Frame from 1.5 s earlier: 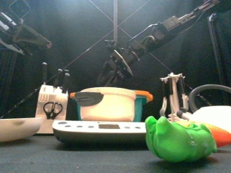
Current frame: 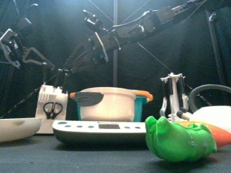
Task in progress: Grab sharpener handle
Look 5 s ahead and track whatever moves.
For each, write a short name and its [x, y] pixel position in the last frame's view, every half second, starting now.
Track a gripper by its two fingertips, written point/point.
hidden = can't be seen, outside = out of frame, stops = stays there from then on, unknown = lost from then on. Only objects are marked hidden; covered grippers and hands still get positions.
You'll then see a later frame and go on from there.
left gripper: [53, 68]/[50, 69] [53, 74]/[48, 72] [52, 75]/[47, 73] [53, 79]/[48, 77] [52, 81]/[48, 78] [50, 82]/[48, 79] [50, 83]/[48, 79] [50, 83]/[48, 79] [51, 80]/[54, 77] [49, 78]/[53, 77] [47, 78]/[52, 77]
right gripper: [72, 71]/[64, 68] [69, 76]/[62, 72] [67, 76]/[60, 73] [65, 78]/[58, 75] [64, 79]/[56, 77] [64, 79]/[55, 79] [64, 80]/[55, 79] stops

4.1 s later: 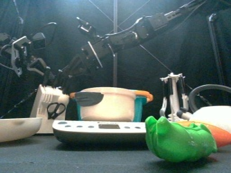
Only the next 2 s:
left gripper: [51, 79]/[55, 77] [49, 78]/[53, 77] [47, 77]/[51, 77] [46, 78]/[50, 78] [46, 79]/[51, 79]

